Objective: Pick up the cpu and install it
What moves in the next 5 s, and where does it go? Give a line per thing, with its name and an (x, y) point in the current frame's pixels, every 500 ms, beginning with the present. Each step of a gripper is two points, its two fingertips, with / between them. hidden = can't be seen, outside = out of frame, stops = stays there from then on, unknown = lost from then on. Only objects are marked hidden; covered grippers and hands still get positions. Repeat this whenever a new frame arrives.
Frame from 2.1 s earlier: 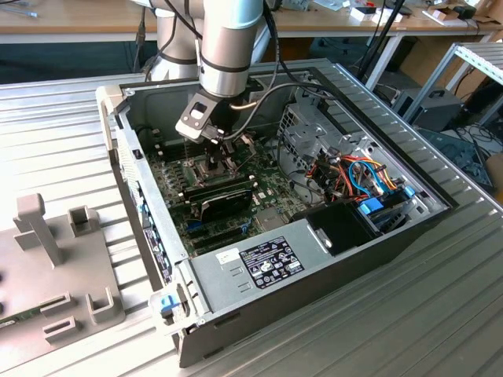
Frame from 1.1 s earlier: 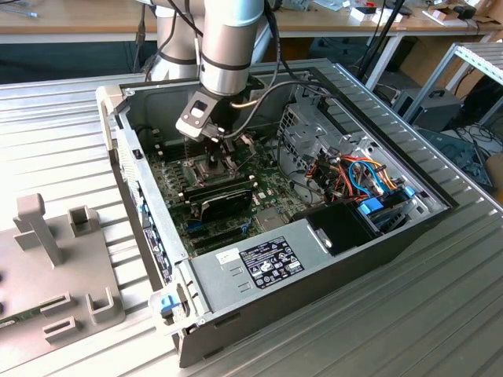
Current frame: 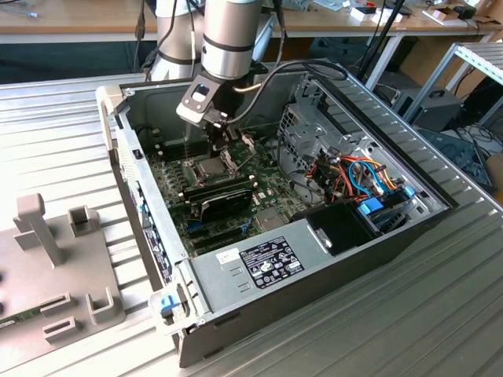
gripper: (215, 154)/(215, 154) (215, 151)/(215, 151) (215, 151)/(215, 151) (215, 151)/(215, 151) (216, 150)/(215, 150) (216, 149)/(216, 149) (217, 144)/(216, 143) stops

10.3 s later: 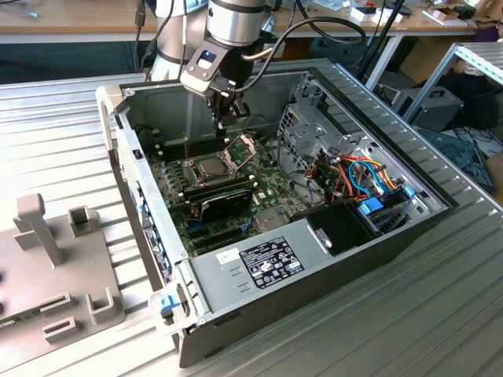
gripper: (220, 134)/(219, 134) (220, 134)/(220, 133) (221, 134)/(221, 133) (223, 133)/(222, 133) (225, 133)/(225, 132) (229, 132)/(229, 132) (234, 131)/(233, 131) (237, 130)/(237, 130) (238, 130)/(238, 130) (239, 130)/(239, 130) (243, 129)/(243, 129)

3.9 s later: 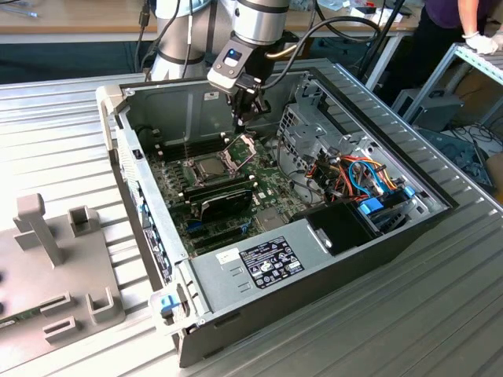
gripper: (238, 130)/(238, 130) (239, 130)/(239, 130) (243, 129)/(242, 129) (246, 129)/(245, 128) (248, 128)/(248, 128) (253, 127)/(253, 127) (258, 126)/(258, 126) (262, 126)/(262, 126) (262, 131)/(262, 131) (261, 137)/(260, 136) (260, 140)/(260, 140)

